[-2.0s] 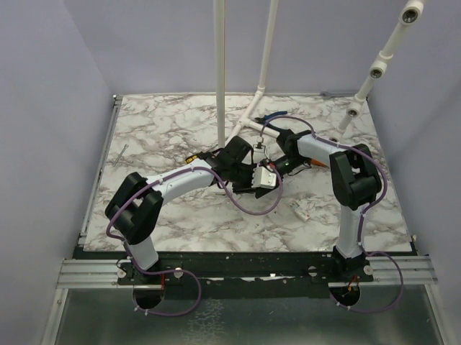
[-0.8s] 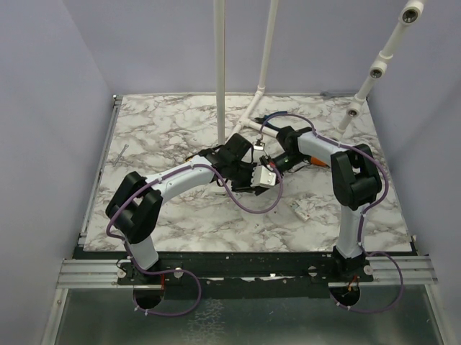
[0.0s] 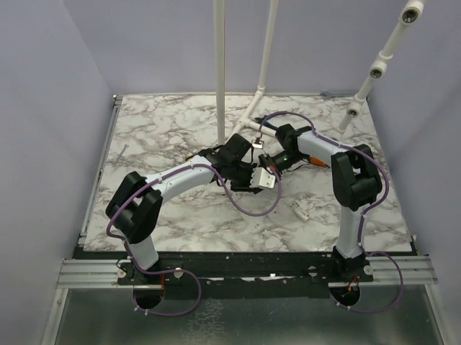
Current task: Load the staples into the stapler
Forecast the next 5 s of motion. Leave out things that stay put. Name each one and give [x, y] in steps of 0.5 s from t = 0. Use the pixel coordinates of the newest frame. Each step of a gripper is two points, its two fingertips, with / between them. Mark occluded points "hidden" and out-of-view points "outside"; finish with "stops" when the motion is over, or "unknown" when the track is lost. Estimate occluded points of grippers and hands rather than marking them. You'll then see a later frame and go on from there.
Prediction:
robot's left gripper: [253, 183]/[251, 191] [253, 179]/[252, 186] [253, 178]/[251, 184] [251, 173]/[249, 184] [249, 164]/[245, 188] [223, 151]/[230, 175] [212, 156]/[224, 173] [220, 161]/[236, 178] [192, 144]/[215, 159] [197, 156]/[218, 170] [226, 171]/[242, 179]
robot's right gripper: [254, 192]/[254, 192] [253, 188]/[254, 188] [252, 185]/[253, 185] [251, 183]/[252, 184] [253, 191]/[254, 191] [259, 180]/[266, 166] [271, 167]/[287, 148] [272, 175]/[288, 156] [273, 179]/[287, 159] [274, 183]/[288, 163] [275, 183]/[290, 164]

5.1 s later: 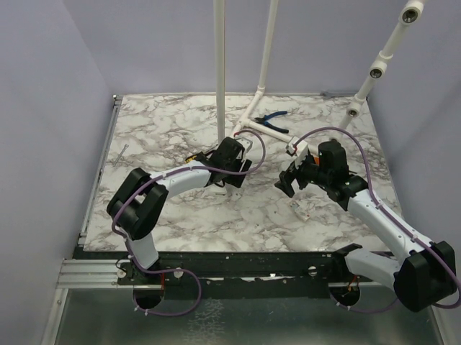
robot's left gripper: [226, 172]/[241, 180] [227, 179]/[238, 184] [229, 173]/[240, 180] [234, 173]/[240, 177] [241, 191]/[243, 197] [246, 215]/[244, 223] [245, 211]/[244, 232] [238, 204]/[241, 229] [218, 184]/[230, 206] [204, 163]/[219, 180] [201, 162]/[217, 179]
robot's right gripper: [276, 184]/[290, 164] [276, 184]/[291, 165] [276, 184]/[291, 166] [279, 182]/[294, 165] [288, 177]/[308, 164] [291, 177]/[311, 165] [285, 186]/[302, 171] [278, 197]/[288, 179] [264, 218]/[265, 202] [257, 227]/[254, 212] [252, 227]/[249, 216]

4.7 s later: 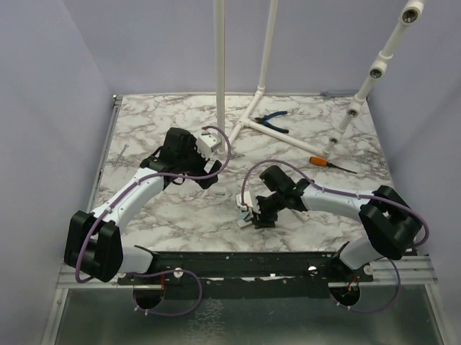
light blue and white stapler: [247, 219] [246, 218] hidden [257, 175] [259, 172] [259, 172] [259, 172] [259, 172] [256, 172] [249, 176] [243, 182]
robot's left gripper: [202, 163]/[217, 179] [202, 161]/[218, 178] [217, 166]/[231, 179] [239, 169]/[249, 180] [249, 173]/[255, 181] [252, 175]/[256, 180] [254, 175]/[256, 178] [255, 175]/[257, 178] [252, 176]/[254, 179] [239, 172]/[241, 178] [239, 181]/[239, 187]
robot's right gripper: [255, 228]/[252, 214] [250, 224]/[248, 218] [255, 204]/[255, 201] [261, 178]/[261, 175] [262, 175]/[263, 172] [262, 175]/[263, 172] [262, 176]/[263, 173] [262, 176]/[263, 173] [260, 185]/[264, 171] [262, 177]/[268, 162] [258, 205]/[257, 188]

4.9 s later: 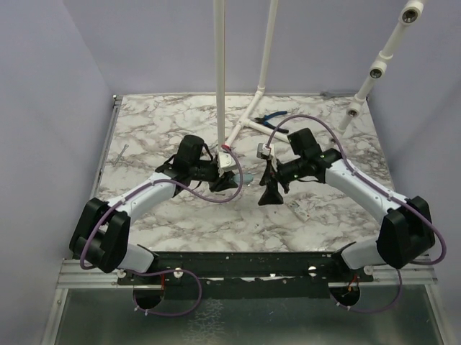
light blue and white stapler: [243, 180] [246, 190] [248, 200] [248, 203] [248, 201] [248, 200] [249, 200] [250, 199] hidden hidden hidden
robot's left gripper: [237, 178]/[238, 185] [246, 193]/[245, 199] [245, 196]/[244, 203] [250, 201]/[249, 208] [252, 197]/[250, 204] [251, 197]/[249, 204] [253, 190]/[247, 212] [254, 194]/[250, 207] [255, 198]/[252, 207] [252, 198]/[250, 205] [253, 187]/[251, 194]
robot's right gripper: [259, 202]/[260, 184] [256, 208]/[253, 197] [262, 202]/[261, 189] [257, 210]/[253, 200] [255, 211]/[252, 206] [254, 210]/[252, 205] [255, 211]/[254, 206] [255, 211]/[254, 206] [254, 210]/[253, 206] [255, 212]/[252, 205] [253, 210]/[249, 205]

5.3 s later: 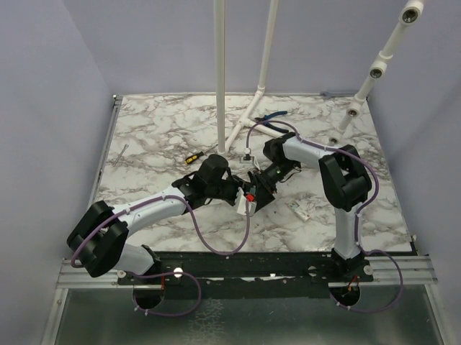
robot's left gripper: [253, 186]/[251, 193] [254, 188]/[252, 195] [254, 192]/[252, 198] [252, 198]/[250, 204] [253, 195]/[251, 201] [253, 191]/[249, 206] [252, 192]/[248, 203] [248, 195]/[246, 201] [249, 193]/[246, 203] [250, 193]/[247, 206] [250, 196]/[249, 203]

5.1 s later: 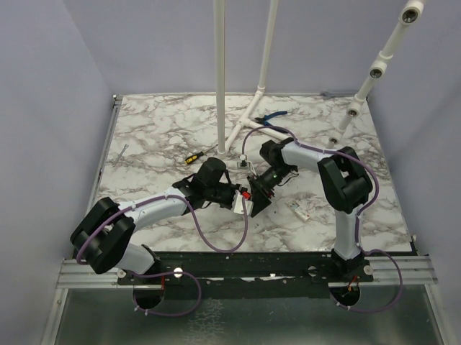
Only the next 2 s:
light blue and white stapler: [246, 198] [248, 200] [253, 193] stops
robot's left gripper: [250, 196]/[249, 203] [248, 201]/[247, 207] [252, 191]/[252, 196] [251, 192]/[251, 197] [248, 184]/[249, 200]
robot's right gripper: [251, 215]/[250, 211] [263, 203]/[265, 195] [274, 202]/[279, 189] [276, 202]/[282, 188] [278, 201]/[285, 186]

